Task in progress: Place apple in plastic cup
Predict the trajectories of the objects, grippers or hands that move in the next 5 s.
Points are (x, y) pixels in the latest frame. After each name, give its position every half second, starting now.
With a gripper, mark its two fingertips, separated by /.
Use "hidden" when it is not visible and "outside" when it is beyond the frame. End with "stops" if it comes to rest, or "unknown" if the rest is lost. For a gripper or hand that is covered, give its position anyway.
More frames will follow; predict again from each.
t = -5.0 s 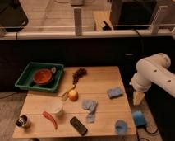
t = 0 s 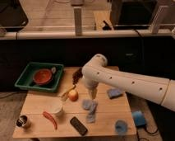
robot's right gripper: (92, 98)/(80, 82) (89, 98)/(77, 83) (84, 98)/(72, 84) (82, 99)/(69, 86) (81, 100)/(67, 87) (80, 100)/(67, 88) (80, 101)/(66, 89) (79, 101)/(65, 89) (79, 101)/(65, 89) (78, 101)/(65, 90) (79, 101)/(66, 89)

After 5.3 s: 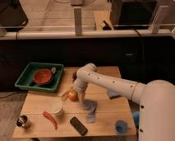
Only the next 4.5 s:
red-yellow apple: (73, 96) (75, 96) (77, 96) (80, 97) (82, 97) (84, 97) (86, 98) (89, 98) (91, 99) (93, 99)
robot's right gripper: (79, 101)/(68, 89) (78, 101)/(69, 89) (74, 97)/(71, 93) (74, 96)/(72, 93) (78, 96)/(73, 89) (82, 98)/(75, 88) (83, 96)/(79, 91) (85, 96)/(82, 92) (88, 95)/(87, 94) (93, 96)/(92, 95)

